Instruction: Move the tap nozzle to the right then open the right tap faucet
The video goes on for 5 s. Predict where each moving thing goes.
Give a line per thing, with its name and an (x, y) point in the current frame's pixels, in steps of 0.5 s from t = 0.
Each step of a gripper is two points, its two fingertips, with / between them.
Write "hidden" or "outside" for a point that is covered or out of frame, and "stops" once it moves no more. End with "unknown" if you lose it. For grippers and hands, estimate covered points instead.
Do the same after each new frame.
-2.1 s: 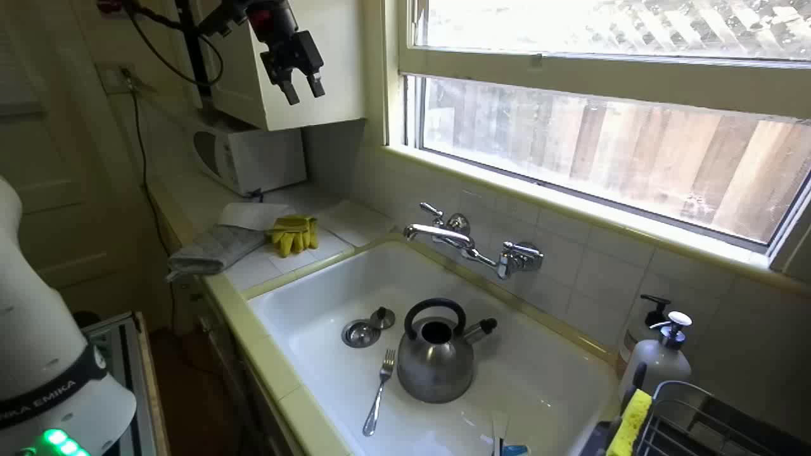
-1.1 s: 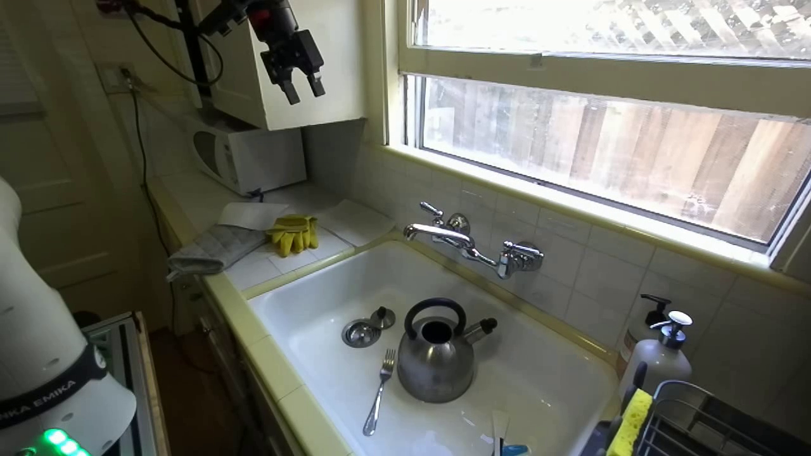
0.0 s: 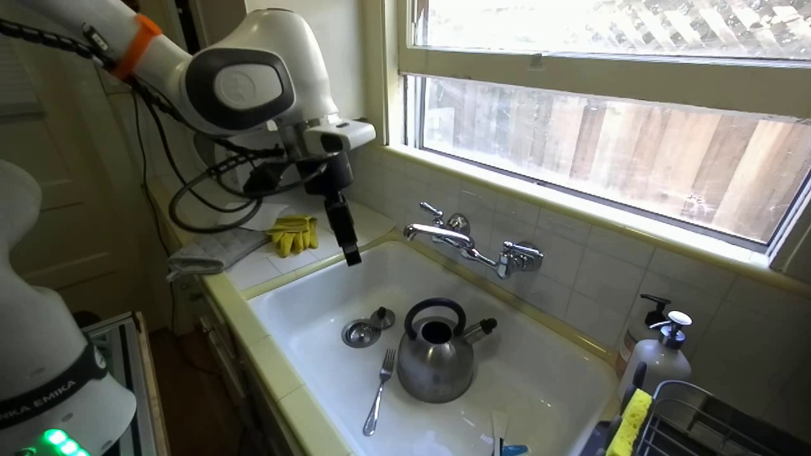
gripper: (356, 260)/(348, 240) (378, 327)/(375, 293) (382, 331)/(379, 297) (395, 319)/(389, 286) (412, 320)/(401, 289) (423, 334)/(411, 302) (444, 334)/(428, 302) (444, 317)/(426, 289) (437, 321)/(422, 293) (432, 322)/(422, 302) (438, 317)/(428, 297)

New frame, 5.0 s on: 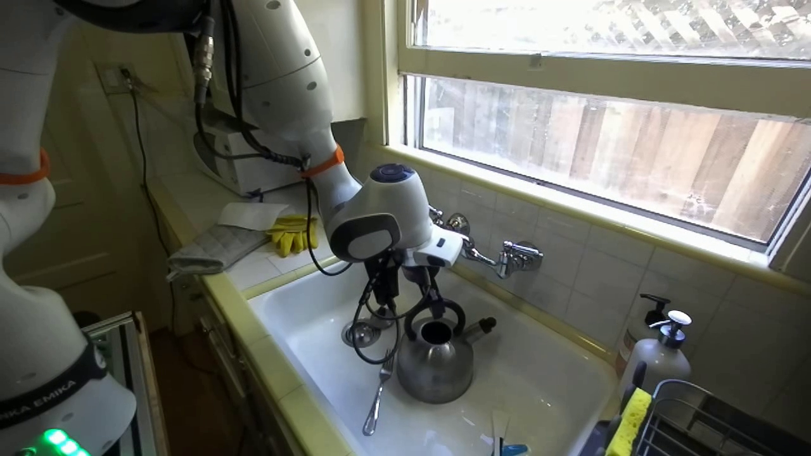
gripper: (438, 317)/(428, 297) (436, 307)/(433, 301) (438, 312)/(430, 298) (436, 310)/(432, 304) (441, 315)/(436, 310) (445, 318)/(437, 315) (440, 315)/(432, 314) (438, 317)/(429, 319) (430, 306)/(421, 309) stops

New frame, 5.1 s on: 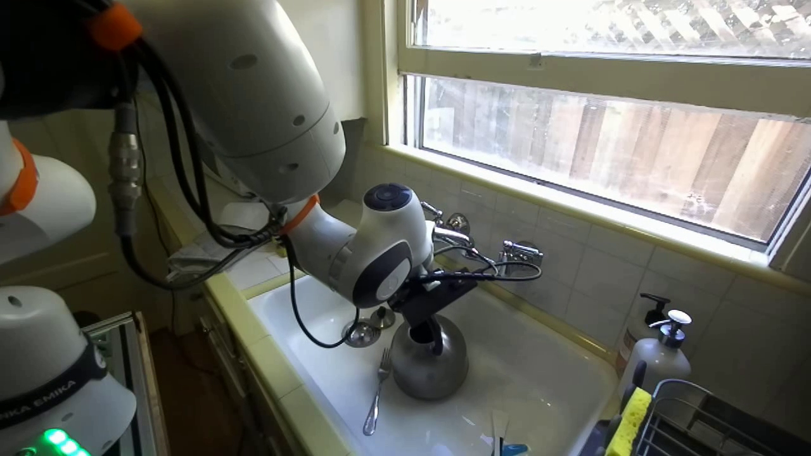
gripper: (428, 308)/(420, 313) (433, 306)/(426, 311) (438, 301)/(429, 307) (457, 283)/(431, 302) (481, 279)/(446, 302) (516, 277)/(471, 297) (509, 293)/(461, 299) (494, 300)/(455, 290) (466, 288)/(441, 269) (447, 256)/(430, 235) (433, 239)/(419, 217)

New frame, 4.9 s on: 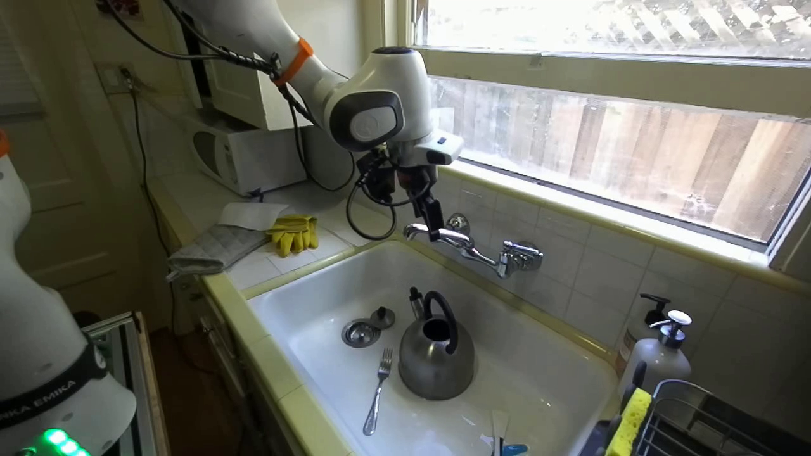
gripper: (435, 240)/(420, 218) (427, 245)/(411, 224) (428, 246)/(410, 226) (428, 250)/(408, 230) (430, 259)/(410, 240) (445, 276)/(423, 256) (454, 288)/(431, 268) (451, 283)/(426, 262) (449, 266)/(422, 246) (467, 254)/(443, 230) (489, 259)/(467, 232)

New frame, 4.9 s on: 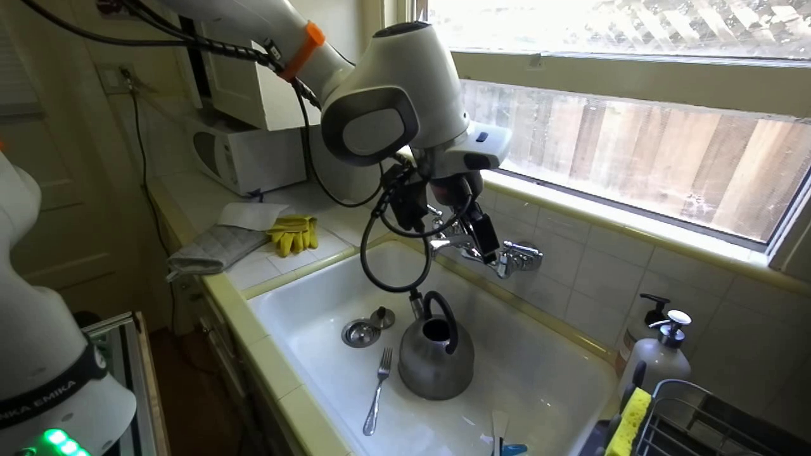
gripper: (490, 260)/(468, 233) (491, 259)/(469, 231) (527, 256)/(505, 229) (547, 259)/(524, 233) (558, 260)/(529, 237) (558, 271)/(529, 246) (565, 271)/(534, 249) stops

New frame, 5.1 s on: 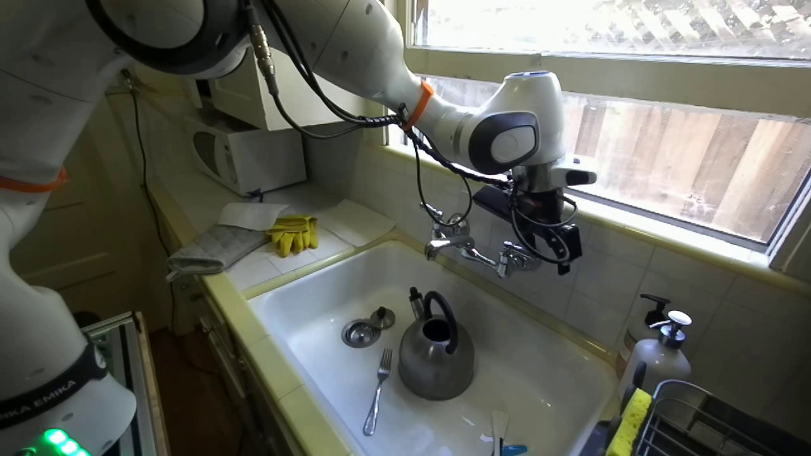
gripper: (564, 273)/(533, 254) (566, 272)/(533, 255) (565, 272)/(532, 256) (564, 275)/(531, 259) (571, 285)/(539, 266) (574, 302)/(540, 280) (547, 296)/(516, 273) (530, 292)/(506, 265) (533, 295)/(512, 265) (536, 296)/(515, 266) (541, 295)/(520, 265)

